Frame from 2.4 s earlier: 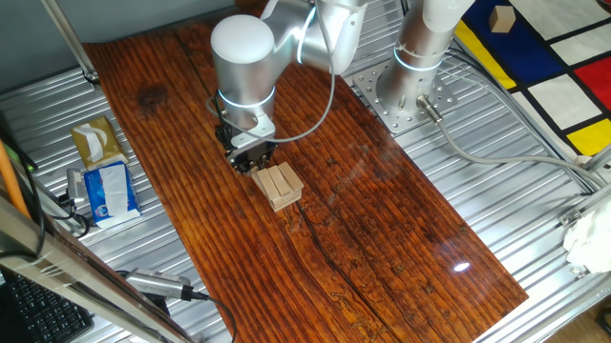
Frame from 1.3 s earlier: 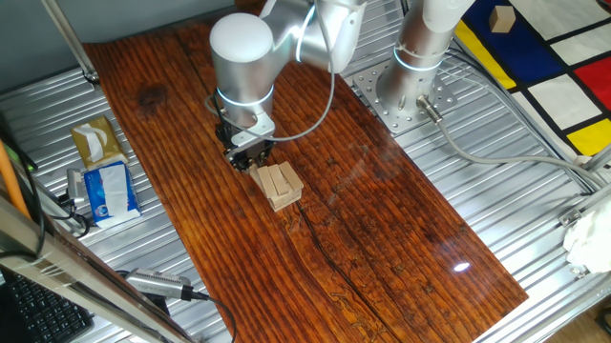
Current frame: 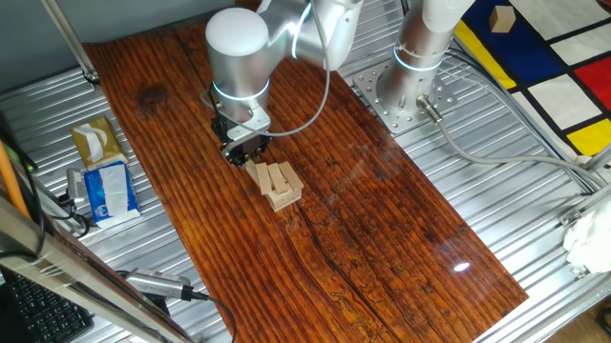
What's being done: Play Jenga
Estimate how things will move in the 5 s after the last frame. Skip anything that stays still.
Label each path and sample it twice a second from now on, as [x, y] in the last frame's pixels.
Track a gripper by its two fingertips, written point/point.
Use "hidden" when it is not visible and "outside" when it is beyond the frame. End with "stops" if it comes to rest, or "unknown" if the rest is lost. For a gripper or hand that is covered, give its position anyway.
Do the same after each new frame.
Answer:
wooden Jenga block: [257, 174] [254, 170] [252, 168] [252, 168] [251, 167] [250, 166] [249, 165] [248, 163] [245, 160] stops
gripper: [252, 162]/[244, 166] [249, 158]/[242, 162] [248, 157]/[241, 161] [248, 157]/[240, 161] [247, 156]/[240, 160] [247, 156]/[239, 160] [246, 154]/[238, 158] [244, 151]/[236, 155] [241, 147]/[234, 151] stops

